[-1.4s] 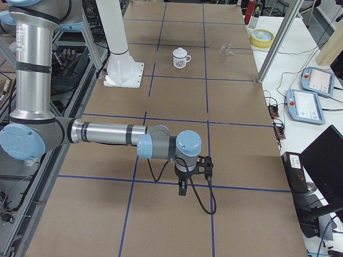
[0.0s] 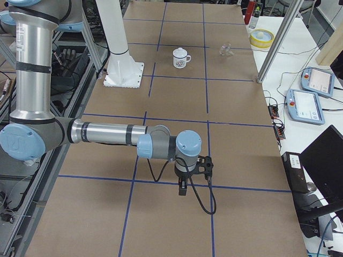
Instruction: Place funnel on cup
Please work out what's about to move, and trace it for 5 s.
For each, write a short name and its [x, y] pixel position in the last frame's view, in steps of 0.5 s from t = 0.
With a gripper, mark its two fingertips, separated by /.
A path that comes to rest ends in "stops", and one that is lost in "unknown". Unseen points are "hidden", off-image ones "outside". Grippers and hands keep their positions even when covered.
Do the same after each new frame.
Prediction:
white lid with knob: [180, 52] [180, 52] [180, 52] [180, 52] [180, 52] [180, 52] [180, 52] [180, 52] [181, 45] [182, 35] [182, 30]
robot's left gripper: outside [202, 1]/[202, 2] [193, 22]/[195, 24] [185, 39]/[189, 43] [181, 46]/[184, 52] [179, 47]/[182, 54] [179, 48]/[181, 54] [179, 49]/[180, 54] [179, 50]/[180, 52] [183, 37]/[184, 40] [180, 26]/[180, 28]

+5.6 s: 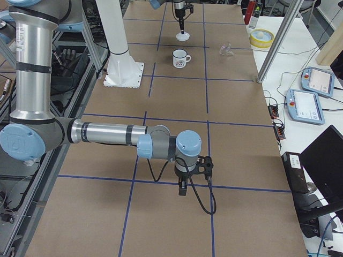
white lid with knob: [183, 36] [180, 44] [179, 48] stops
robot's left gripper: [181, 40]/[181, 42] [179, 46]/[179, 48] [179, 46]/[179, 48] [178, 46]/[178, 49] [183, 41]/[184, 46] [195, 37]/[201, 37] [205, 42]/[214, 38] [217, 44]/[226, 39] [222, 47]/[231, 41] [223, 48]/[232, 44] [226, 48]/[231, 45]

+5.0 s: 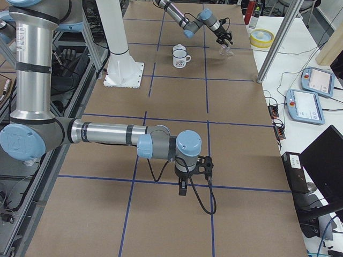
clear glass funnel: [226, 50] [228, 46] [230, 41] [219, 34] [208, 27] [198, 25] [189, 35] [181, 44] [179, 50] [180, 52] [180, 53]
robot's left gripper: [226, 48]/[231, 45] [230, 45]/[230, 45] [234, 33]/[235, 33] [226, 21]/[226, 21] [213, 18]/[214, 18] [200, 33]/[200, 33] [188, 46]/[188, 47] [182, 53]/[182, 53] [181, 57]/[181, 57] stops

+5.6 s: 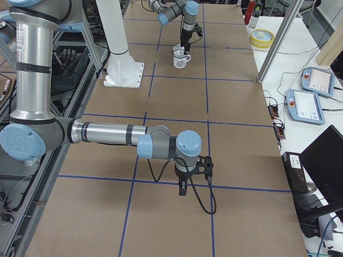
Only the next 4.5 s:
robot's left gripper: [182, 44]/[185, 50] [196, 19]/[197, 24] outside/[197, 3] outside outside outside stops

